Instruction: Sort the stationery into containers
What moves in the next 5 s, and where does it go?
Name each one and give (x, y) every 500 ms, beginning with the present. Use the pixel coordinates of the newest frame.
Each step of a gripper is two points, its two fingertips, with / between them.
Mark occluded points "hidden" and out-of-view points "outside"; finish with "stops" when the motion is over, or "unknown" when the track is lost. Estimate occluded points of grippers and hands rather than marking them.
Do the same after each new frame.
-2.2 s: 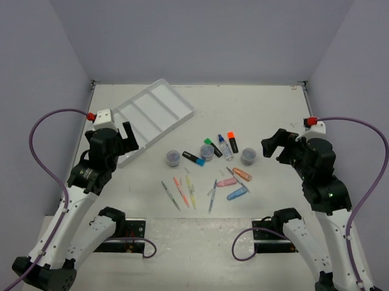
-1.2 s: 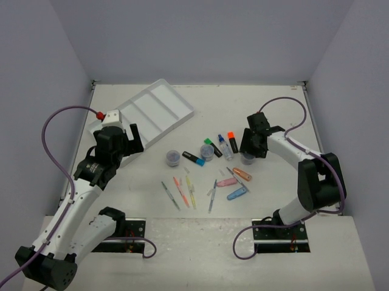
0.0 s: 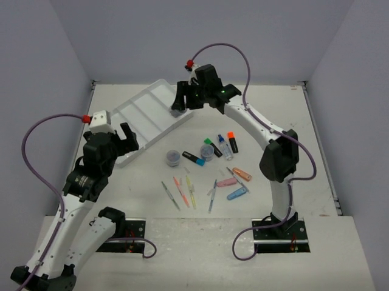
clear jar of paper clips: (177, 110) (143, 129) (135, 135) (136, 139) (137, 140) hidden (137, 140) stops
clear jar of paper clips: (173, 158) (173, 158) (173, 158) (173, 158) (173, 158) (173, 158) (173, 158) (173, 157) (174, 149) hidden (115, 114)
robot's left gripper: (111, 139)/(134, 134) (99, 139)/(122, 132) (102, 139)/(125, 132) (102, 139)/(125, 132) (103, 139)/(126, 132) (146, 146)/(167, 145) (163, 152)/(183, 154) (167, 154)/(179, 156) (155, 130)/(168, 130) (109, 109)/(120, 103) (107, 116)/(117, 110)
robot's right gripper: (173, 108)/(184, 107) (137, 130)/(147, 126) (130, 134)/(140, 130) (131, 139)/(142, 134) (133, 136)/(149, 128) (224, 102)/(245, 105) (226, 128)/(248, 129) (226, 130)/(248, 130) (227, 129)/(248, 130) (226, 132)/(247, 132) (224, 132)/(244, 131)

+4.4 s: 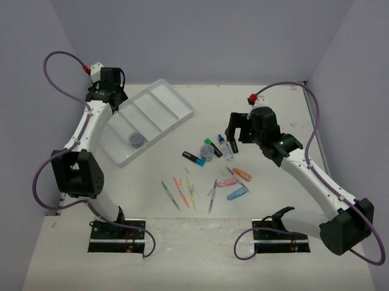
clear jar of paper clips: (207, 152) (207, 152) (207, 152) (207, 152) (207, 152) (206, 152) (206, 153) (159, 125) (128, 116) (126, 125) (127, 129)
robot's left gripper: (107, 105)/(119, 99) (108, 114)/(118, 108) (111, 119)/(122, 112) (125, 101)/(144, 93) (209, 128)/(228, 137) (199, 139)/(217, 148) (201, 147)/(212, 153) (192, 130)/(204, 135) (119, 110)/(131, 105) (118, 125)/(129, 119) (117, 128)/(129, 122)
robot's right gripper: (226, 132)/(248, 131) (224, 132)/(245, 131) (223, 132)/(244, 131) (229, 130)/(250, 131) (263, 124)/(286, 131) (258, 128)/(281, 134) (257, 128)/(281, 134) (256, 129)/(279, 135) (253, 131)/(276, 135) (250, 132)/(273, 135) (248, 133)/(271, 135)

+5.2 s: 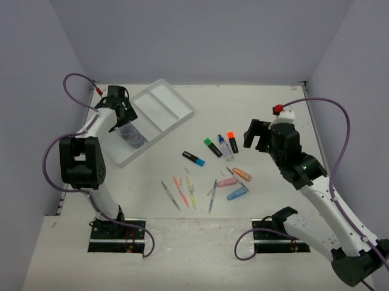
thin green pen: (171, 196) (171, 196) (171, 196) (171, 196) (171, 196) (170, 196) (179, 192) (216, 171) (246, 154) stops
robot's left gripper: (115, 129)/(131, 120) (110, 110)/(133, 101) (113, 148)/(135, 143) (110, 148)/(133, 142) (96, 149)/(119, 139) (96, 150)/(119, 139) (99, 149)/(121, 139) (154, 156)/(176, 153) (177, 166)/(183, 165) (179, 171)/(182, 171) (179, 173)/(182, 173)
robot's right gripper: (246, 134)/(269, 136) (232, 140)/(254, 140) (204, 164)/(224, 160) (188, 187)/(200, 182) (170, 188)/(174, 186) (167, 195)/(171, 193) (172, 194)/(173, 194) (240, 147)/(240, 147) (246, 153)/(246, 153) stops

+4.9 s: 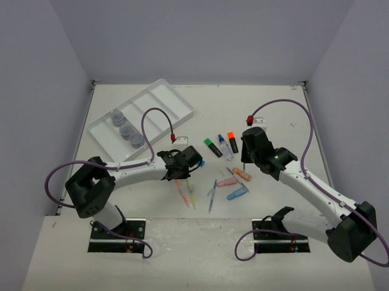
thin green pen: (244, 155) (244, 155) (244, 155) (243, 155) (223, 161) (201, 180) (201, 175) (200, 171) (200, 164) (199, 158) (200, 158)
clear pen cap: (181, 181) (181, 181) (181, 181) (181, 182) hidden (197, 150) (197, 149) (197, 147) (197, 143) (197, 139) (198, 140)
robot's left gripper: (179, 173)/(182, 173) (179, 175)/(182, 175) (178, 178)/(181, 178) (181, 177)/(181, 177) (191, 150)/(191, 150) (196, 142)/(196, 142) (196, 140)/(196, 140) (198, 140)/(198, 140) (198, 142)/(198, 142) (196, 140)/(198, 141) (200, 144)/(200, 144)
robot's right gripper: (244, 153)/(245, 153) (244, 153)/(245, 153) (244, 153)/(245, 153) (244, 153)/(245, 153) (221, 161)/(221, 161) (199, 175)/(200, 175) (199, 171)/(199, 171) (199, 168)/(200, 167) (200, 165)/(200, 165) (199, 155)/(199, 155) (198, 154)/(198, 153)

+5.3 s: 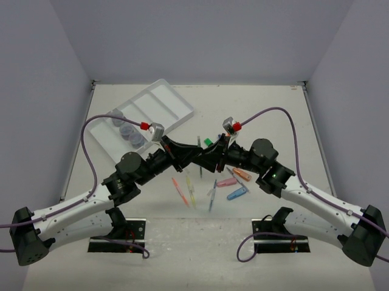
thin green pen: (200, 158) (199, 159) (198, 160) (198, 161) (198, 157) (192, 149) (192, 146) (186, 140) (163, 126) (140, 112) (144, 116)
clear pen cap: (199, 140) hidden hidden hidden hidden hidden hidden (187, 127) hidden hidden hidden
robot's left gripper: (201, 147)/(202, 147) (196, 142)/(202, 148) (194, 132)/(202, 138) (199, 136)/(200, 136) (199, 133)/(199, 133) (190, 125)/(190, 125) (185, 130)/(193, 135) (194, 133)/(194, 134) (161, 111)/(161, 111) (132, 104)/(132, 104) (133, 113)/(139, 108)
robot's right gripper: (192, 159)/(194, 155) (191, 160)/(191, 160) (189, 164)/(190, 163) (190, 164)/(190, 163) (190, 158)/(191, 157) (185, 149)/(186, 148) (184, 145)/(185, 144) (185, 147)/(185, 146) (199, 141)/(216, 130) (216, 135)/(236, 129) (213, 138)/(232, 132)

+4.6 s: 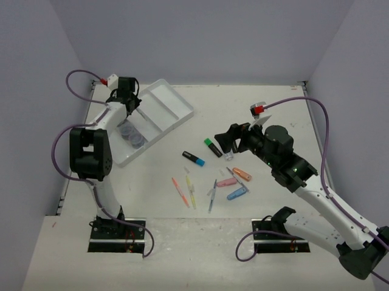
thin green pen: (139, 111) (147, 118) stops
thin orange pen: (181, 192) (181, 192) (181, 192) (181, 192) (181, 192) (195, 177) (216, 154) (234, 145) (240, 149) stops
robot's left gripper: (133, 105)/(133, 105) (133, 114)/(141, 107) (129, 102)/(146, 90) (113, 134)/(135, 127) (100, 149)/(123, 142) (99, 150)/(122, 142) (110, 148)/(133, 142) (147, 155)/(167, 150) (181, 154)/(200, 148) (186, 162)/(190, 160) (184, 166)/(188, 164)
robot's right gripper: (216, 135)/(235, 129) (212, 139)/(231, 132) (201, 143)/(218, 139) (187, 188)/(193, 184) (175, 192)/(181, 188) (176, 193)/(179, 191) (178, 182)/(180, 182) (236, 144)/(237, 144) (239, 148)/(241, 148) (242, 147)/(243, 147) (242, 146)/(244, 146)

